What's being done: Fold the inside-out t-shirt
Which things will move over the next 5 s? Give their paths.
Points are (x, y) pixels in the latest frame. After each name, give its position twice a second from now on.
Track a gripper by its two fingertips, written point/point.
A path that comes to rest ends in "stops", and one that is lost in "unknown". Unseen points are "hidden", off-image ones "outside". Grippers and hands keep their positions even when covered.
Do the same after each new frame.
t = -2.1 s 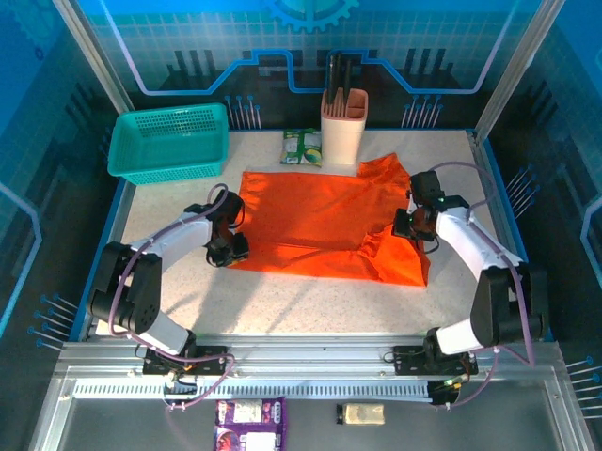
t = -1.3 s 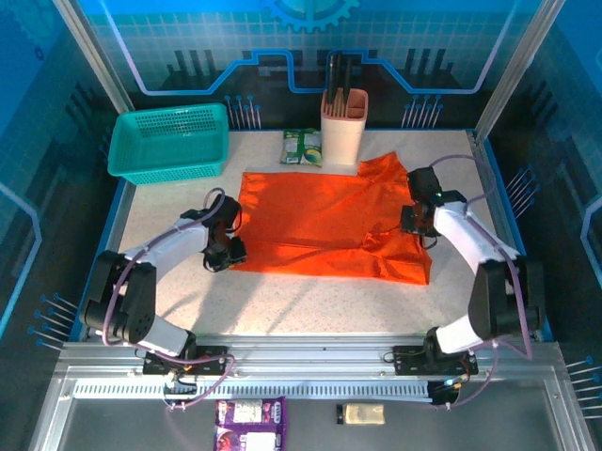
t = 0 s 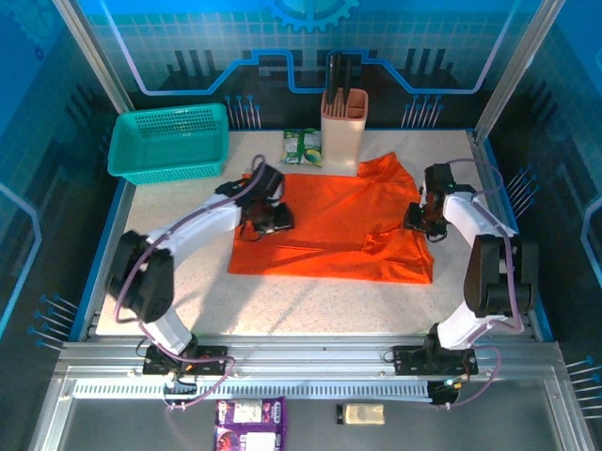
orange t-shirt: (336, 225) (336, 225) (336, 225) (336, 225) (336, 223) (336, 222) (336, 222) (335, 222) (336, 223) (337, 224) (325, 237)
robot's left gripper: (283, 228)/(290, 227) (350, 225)/(358, 226) (364, 238)/(371, 238) (368, 238)/(368, 238) (363, 228)/(364, 228) (362, 227)/(363, 227) (340, 226)/(346, 226) (275, 257)/(277, 257) (265, 261)/(266, 261) (254, 255)/(257, 254) (235, 277)/(237, 275)
robot's right gripper: (408, 227)/(420, 230) (403, 230)/(413, 233) (404, 232)/(409, 233) (406, 229)/(407, 229) (410, 220)/(411, 220) (411, 218)/(411, 218) (407, 218)/(421, 221) (391, 243)/(407, 253) (402, 239)/(414, 253) (395, 247)/(408, 261) (385, 259)/(398, 274)

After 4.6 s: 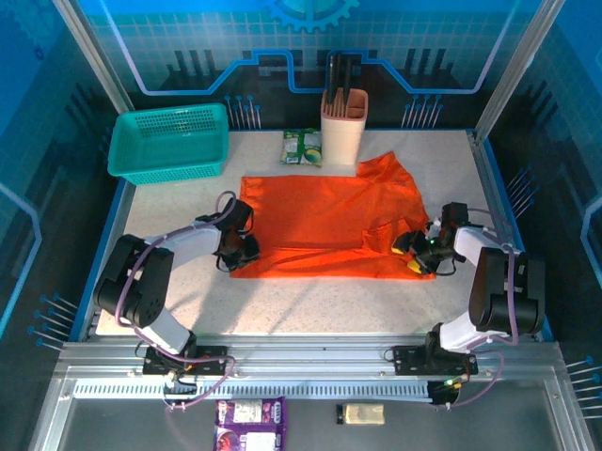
orange t-shirt: (337, 224) (322, 241) (319, 246) stops
robot's left gripper: (252, 261)/(254, 260) (231, 281)/(233, 279) (224, 272)/(226, 269) (224, 235)/(230, 232) (221, 223)/(228, 220) (222, 220)/(229, 217) (222, 220)/(229, 216) (222, 214)/(229, 211) (220, 198)/(230, 195) (221, 192)/(228, 190) (222, 197)/(229, 195)
robot's right gripper: (394, 250)/(407, 264) (382, 266)/(395, 281) (386, 258)/(401, 272) (386, 194)/(401, 199) (380, 173)/(392, 175) (374, 176)/(385, 178) (375, 174)/(385, 175) (376, 176)/(384, 176) (379, 175)/(379, 175) stops

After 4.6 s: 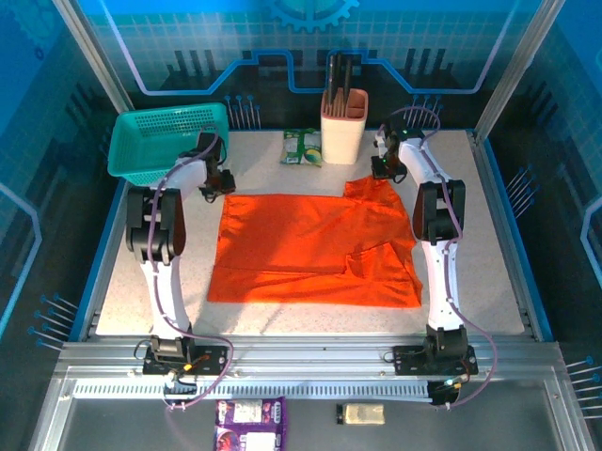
orange t-shirt: (320, 247) (320, 247) (320, 247) (320, 247) (320, 247) (319, 247) (317, 246) (316, 252) (315, 262) (315, 269) (315, 269)
robot's left gripper: (221, 193)/(228, 191) (222, 196)/(229, 194) (223, 200)/(231, 197) (225, 203)/(232, 200) (223, 201)/(230, 198) (225, 201)/(225, 201) (217, 197)/(218, 197) (212, 210)/(212, 210) (209, 238)/(209, 237) (206, 263)/(213, 256) (217, 251)/(224, 245)
robot's right gripper: (379, 178)/(379, 178) (379, 179)/(380, 179) (379, 179)/(380, 179) (380, 177)/(380, 177) (380, 176)/(380, 176) (383, 177)/(383, 177) (390, 179)/(391, 179) (400, 207)/(401, 207) (407, 245)/(408, 245) (407, 270)/(414, 274) (367, 256)/(378, 259)

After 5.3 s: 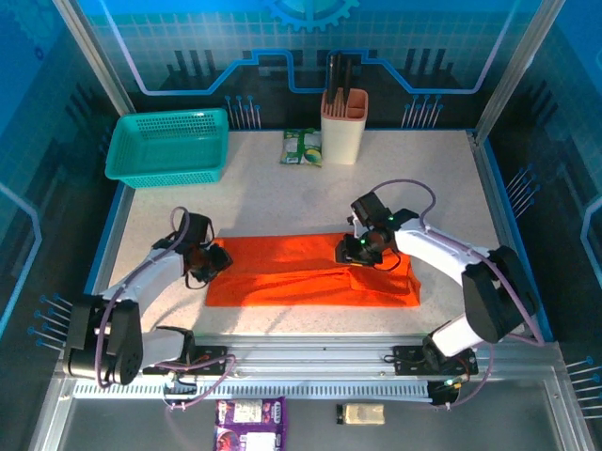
robot's left gripper: (222, 269)/(228, 264) (222, 268)/(229, 262) (262, 247)/(269, 244) (321, 276)/(329, 274) (342, 285)/(352, 283) (350, 288)/(357, 287) (355, 274)/(356, 274) (345, 281)/(346, 281) (293, 245)/(293, 245) (253, 254)/(253, 253) (251, 243)/(252, 242)
robot's right gripper: (339, 260)/(350, 262) (349, 262)/(363, 267) (393, 264)/(406, 270) (401, 286)/(411, 293) (403, 290)/(405, 292) (403, 290)/(404, 291) (406, 285)/(406, 286) (401, 298)/(409, 305) (396, 245)/(411, 255) (387, 227)/(405, 244) (392, 217)/(409, 231)

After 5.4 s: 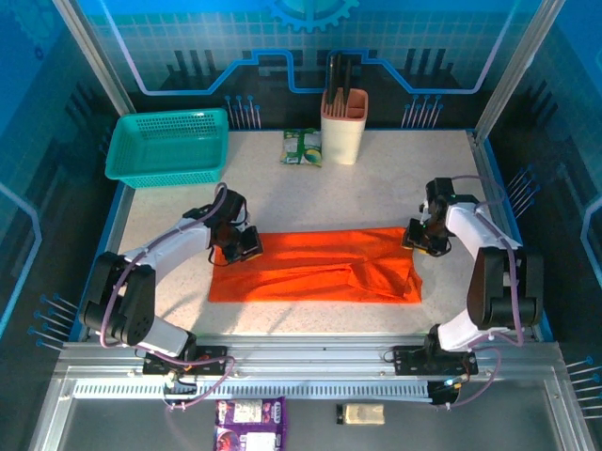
orange t-shirt: (315, 266) (315, 266) (315, 266) (315, 266) (317, 266) (336, 261) (363, 255) (363, 255) (345, 260) (327, 263) (321, 262)
robot's left gripper: (259, 254)/(260, 253) (258, 255)/(259, 255) (257, 256)/(259, 255) (256, 255)/(257, 254) (254, 255)/(256, 254) (234, 254)/(235, 254) (254, 265)/(254, 265) (269, 271)/(269, 271) stops
robot's right gripper: (407, 246)/(418, 250) (403, 260)/(416, 264) (401, 264)/(410, 268) (403, 259)/(416, 264) (405, 264)/(409, 266) (426, 249)/(426, 249) (453, 233)/(453, 233) (434, 235)/(435, 235) (365, 257)/(366, 257) (302, 255)/(303, 255) (283, 252)/(284, 252)

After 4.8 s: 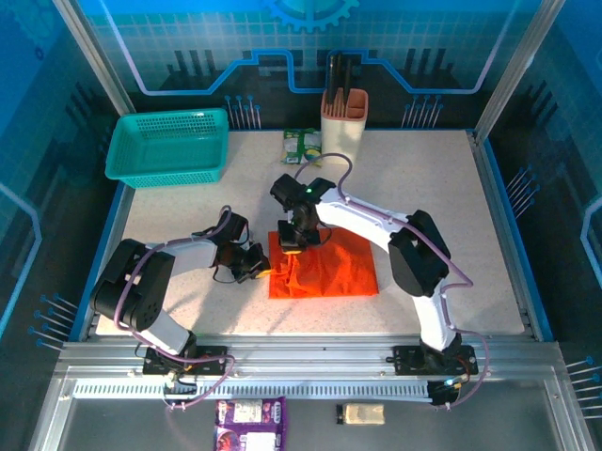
robot's left gripper: (270, 272)/(270, 272) (270, 272)/(270, 272) (258, 267)/(258, 267) (281, 273)/(282, 273) (272, 288)/(272, 288) (282, 271)/(282, 271) (276, 293)/(277, 293) (285, 267)/(285, 266) (274, 229)/(274, 229) (266, 231)/(266, 231) (285, 227)/(285, 227)
robot's right gripper: (289, 252)/(290, 252) (279, 254)/(281, 254) (275, 242)/(290, 243) (281, 234)/(298, 236) (251, 224)/(265, 229) (283, 200)/(297, 206) (308, 217)/(321, 223) (315, 210)/(329, 215) (326, 230)/(341, 236) (337, 234)/(352, 240) (329, 214)/(343, 220)

